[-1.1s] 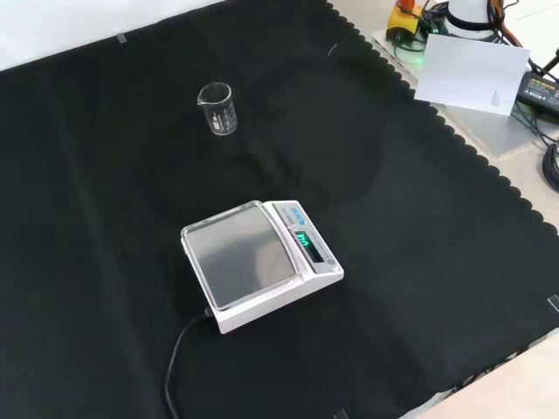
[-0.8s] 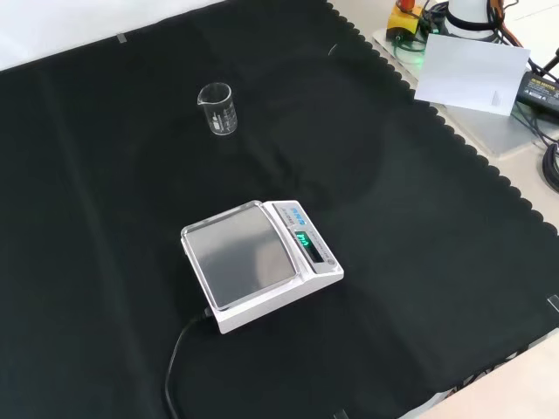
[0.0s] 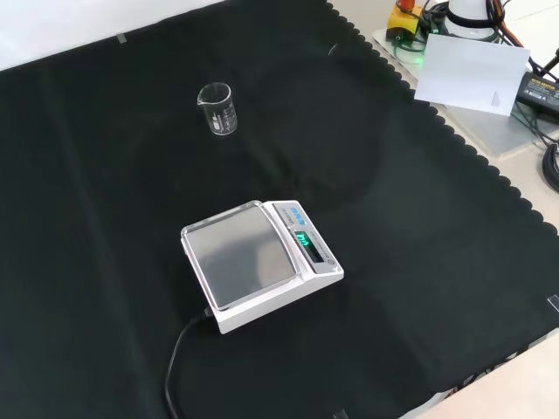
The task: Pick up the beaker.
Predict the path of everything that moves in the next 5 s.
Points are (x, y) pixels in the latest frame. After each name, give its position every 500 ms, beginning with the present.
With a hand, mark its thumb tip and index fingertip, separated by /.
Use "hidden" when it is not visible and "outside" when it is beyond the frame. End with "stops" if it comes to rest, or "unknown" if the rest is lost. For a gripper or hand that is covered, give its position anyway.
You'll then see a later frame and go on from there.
white robot hand: outside outside outside outside (259, 34)/(184, 11) (253, 53)/(177, 32) (251, 74)/(177, 57) (250, 91)/(178, 78) (247, 101)/(177, 89) (243, 107)/(175, 95) (239, 112)/(173, 102)

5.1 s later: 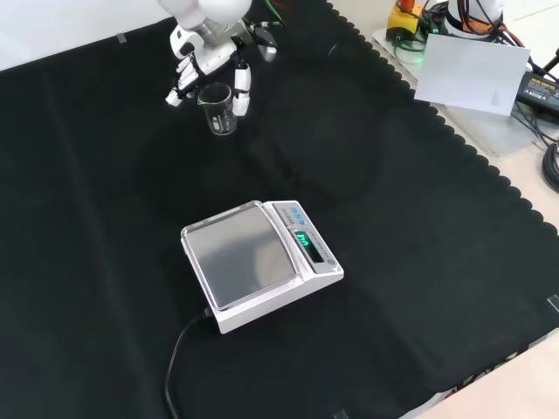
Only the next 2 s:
white robot hand: (238, 113)/(172, 103) (235, 113)/(184, 106) (231, 116)/(192, 110) (230, 115)/(192, 108) (230, 111)/(191, 104)

